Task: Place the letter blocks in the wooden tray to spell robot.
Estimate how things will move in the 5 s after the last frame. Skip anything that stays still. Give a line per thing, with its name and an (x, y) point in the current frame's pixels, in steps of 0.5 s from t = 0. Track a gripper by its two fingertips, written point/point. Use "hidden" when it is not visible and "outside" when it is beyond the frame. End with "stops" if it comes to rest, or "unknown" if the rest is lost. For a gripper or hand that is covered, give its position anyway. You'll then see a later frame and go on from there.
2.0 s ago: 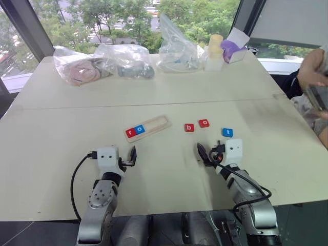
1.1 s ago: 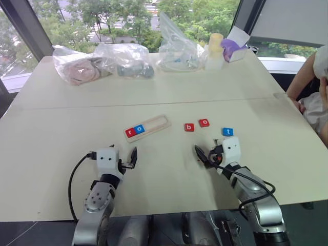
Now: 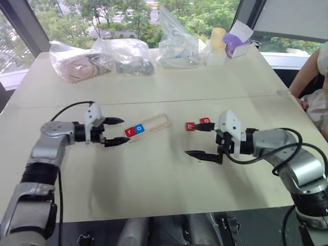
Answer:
wooden tray: (147, 128) (148, 127) (148, 128) (160, 145) (165, 158) (166, 161) (156, 162) (158, 161) (158, 161) (160, 161) (161, 160)
red letter r block: (130, 132) (131, 132) (131, 131) (143, 146) (150, 158) (152, 161) (140, 162) (142, 161) (142, 161) (145, 161) (146, 160)
blue letter o block: (139, 129) (139, 128) (140, 128) (161, 143) (168, 156) (170, 158) (159, 159) (160, 158) (160, 158) (163, 158) (163, 157)
red letter b block: (190, 126) (190, 126) (190, 126) (189, 127) (190, 127) (190, 127) (178, 126) (180, 126) (179, 127) (195, 138) (207, 158)
red letter o block: (205, 121) (205, 121) (205, 121) (204, 122) (204, 122) (204, 122) (192, 120) hidden hidden (197, 121) (198, 120)
left gripper: (125, 121)/(131, 139) (132, 124)/(137, 142) (132, 124)/(139, 140) (142, 139)/(145, 157) (149, 149)/(150, 171) (150, 150)/(152, 174) (114, 158)/(118, 181) (117, 159)/(124, 182) (121, 153)/(130, 175) (125, 150)/(133, 173) (129, 149)/(137, 172)
right gripper: (184, 152)/(191, 127) (186, 157)/(194, 133) (186, 156)/(195, 132) (187, 156)/(195, 132) (186, 156)/(194, 131) (184, 155)/(193, 130) (180, 134)/(189, 115) (174, 137)/(177, 118) (175, 131)/(177, 121) (193, 143)/(194, 132) (206, 164)/(203, 152)

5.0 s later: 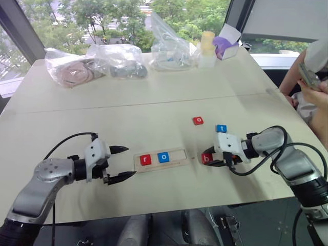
red letter b block: (207, 158) (207, 154) (210, 154) (208, 154) (203, 152) (191, 153) (180, 155) (175, 155) (174, 155) (174, 155) (168, 157)
left gripper: (129, 149)/(137, 172) (133, 149)/(141, 172) (131, 155)/(138, 177) (131, 156)/(138, 179) (131, 157)/(138, 180) (131, 156)/(139, 180) stops
right gripper: (206, 164)/(203, 152) (204, 166)/(203, 142) (199, 156)/(214, 144) (204, 158)/(211, 144) (204, 157)/(205, 146) (194, 158)/(194, 147) (183, 160)/(182, 148) (177, 161)/(176, 147) (175, 165)/(173, 143) (183, 151)/(182, 130) (175, 155)/(174, 134)

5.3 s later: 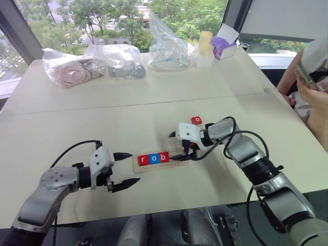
red letter o block: (197, 120) (197, 120) (197, 120) (196, 121) (200, 132) (210, 153) (209, 154) (209, 153) (200, 153) (173, 157) (173, 155)
left gripper: (133, 155)/(141, 178) (134, 154)/(142, 177) (136, 152)/(145, 175) (137, 152)/(146, 175) stops
right gripper: (169, 158)/(169, 136) (177, 136)/(185, 121) (189, 114)/(203, 107) (190, 119)/(201, 113) (195, 133)/(204, 128) (201, 155)/(215, 147) (207, 163)/(210, 143) (208, 162)/(207, 145) (201, 159)/(198, 148) (173, 163)/(171, 151) (172, 161)/(170, 149)

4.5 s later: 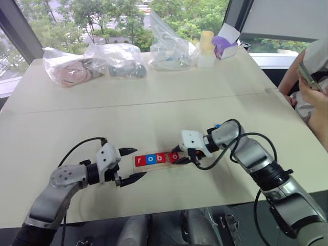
blue letter t block: (220, 129) hidden hidden hidden hidden (213, 139) (208, 144) (207, 146) (206, 149) (201, 150) (189, 152)
right gripper: (173, 163)/(171, 151) (172, 161)/(170, 149) (175, 152)/(175, 134) (186, 134)/(192, 115) (194, 136)/(202, 123) (203, 139)/(212, 132) (203, 146)/(211, 138) (205, 155)/(208, 139) (207, 161)/(205, 140) (201, 157)/(198, 143) (189, 158)/(187, 147)

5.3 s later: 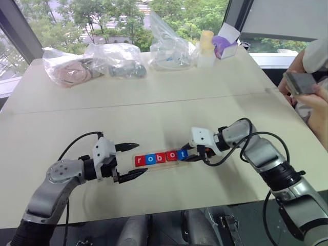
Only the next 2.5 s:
right gripper: (182, 160)/(180, 149) (179, 162)/(177, 148) (180, 166)/(177, 144) (185, 161)/(183, 138) (182, 160)/(181, 137) (188, 164)/(187, 140)

